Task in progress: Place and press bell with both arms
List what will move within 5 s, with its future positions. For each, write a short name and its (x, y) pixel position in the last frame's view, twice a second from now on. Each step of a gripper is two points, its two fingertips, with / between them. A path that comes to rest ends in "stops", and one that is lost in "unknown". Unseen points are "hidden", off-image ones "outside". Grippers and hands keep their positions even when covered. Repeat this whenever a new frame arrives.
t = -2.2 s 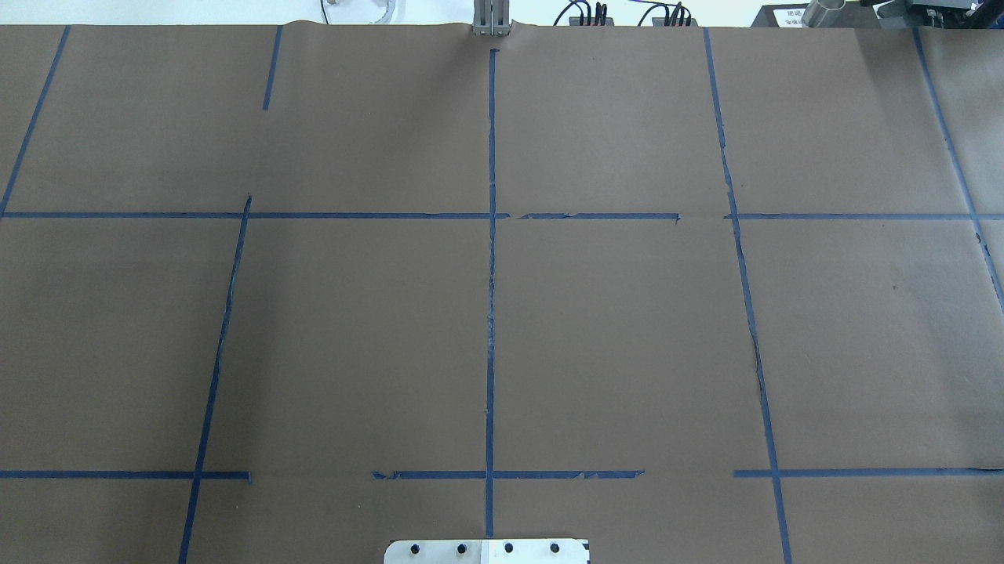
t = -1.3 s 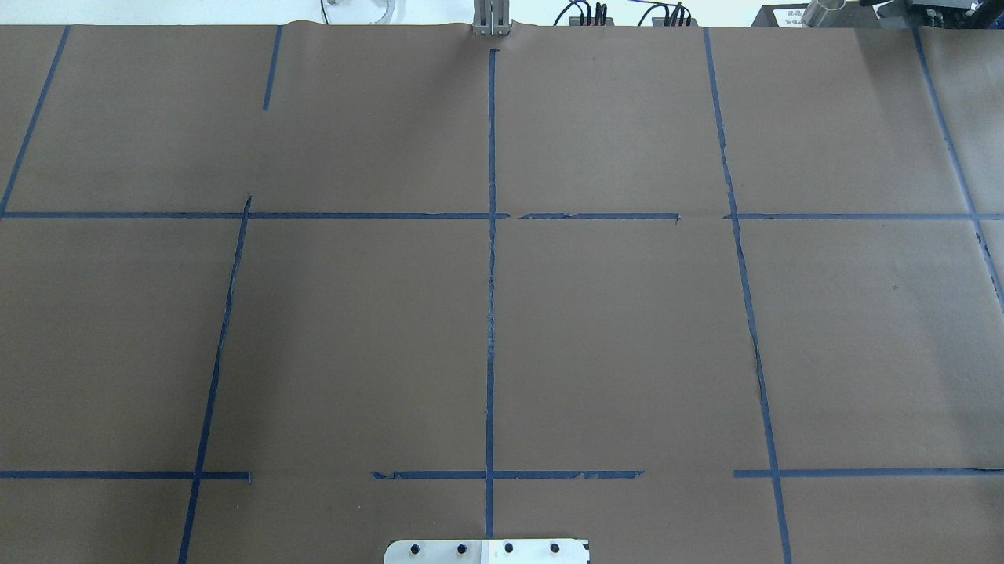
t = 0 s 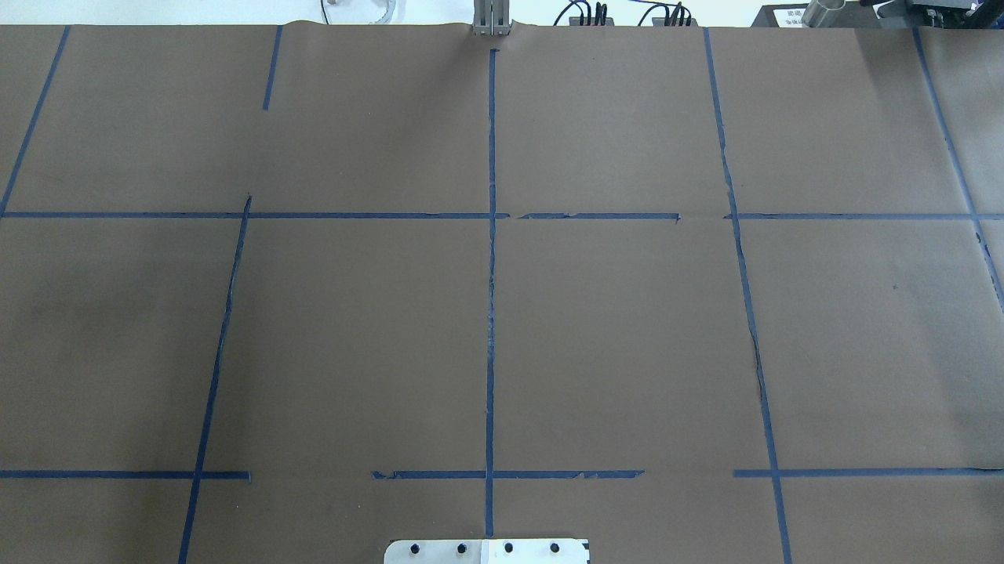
light blue desk bell: hidden hidden hidden hidden hidden hidden hidden hidden hidden (150, 221) (352, 231)
robot's left gripper: outside outside outside outside outside outside outside outside outside/(16, 296) (130, 222)/(169, 223) (338, 238)/(380, 232)

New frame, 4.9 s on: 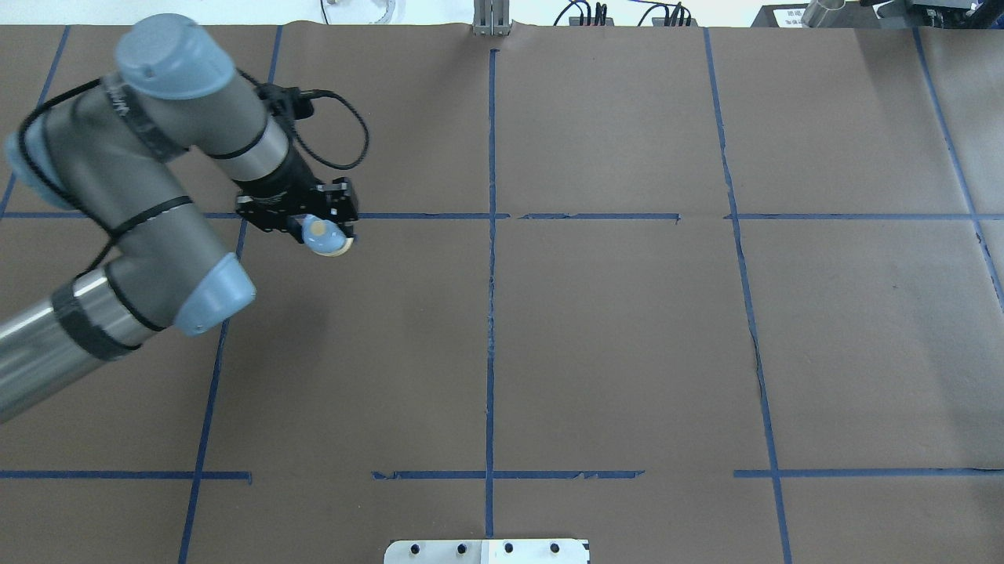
light blue desk bell: (328, 233) (442, 224) (484, 221) (475, 215) stops
robot's left gripper: (304, 238)/(345, 233) (428, 229)/(468, 222) (464, 226)/(505, 217) (462, 225)/(515, 213) (437, 199)/(494, 187) (316, 198)/(377, 196) (118, 183)/(181, 199) outside outside outside outside
robot's right gripper: outside outside outside outside outside outside (986, 240)/outside (760, 215)/(818, 206) (604, 220)/(668, 218) (491, 190)/(548, 194) (465, 186)/(476, 187)

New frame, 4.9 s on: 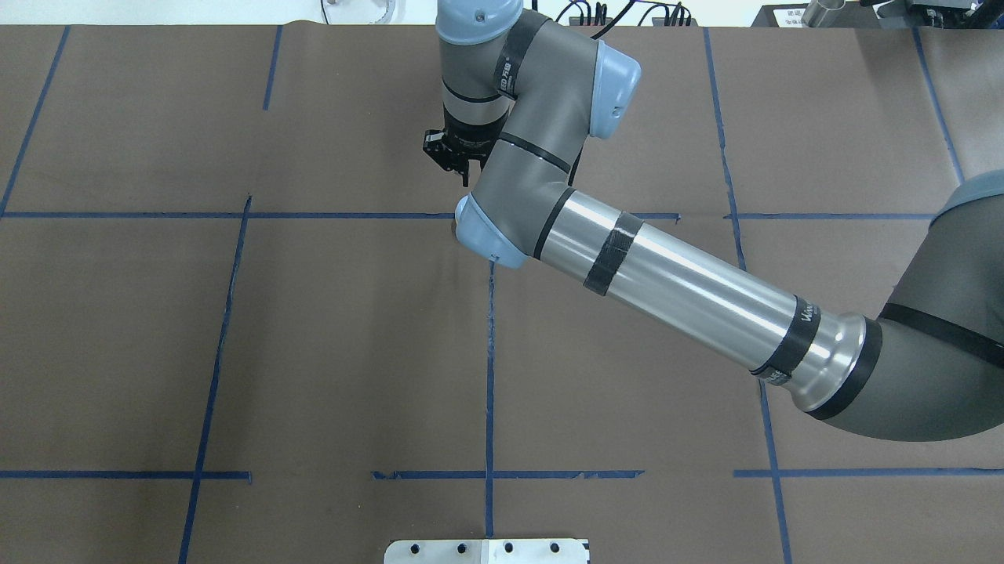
robot's right gripper: (465, 183)/(485, 186) (461, 196)/(463, 196) (460, 208)/(462, 208) (471, 203)/(471, 203) (477, 212)/(477, 212) (461, 191)/(461, 191) (455, 171)/(474, 173) (562, 132)/(620, 133) (766, 149)/(827, 133) (965, 208)/outside outside

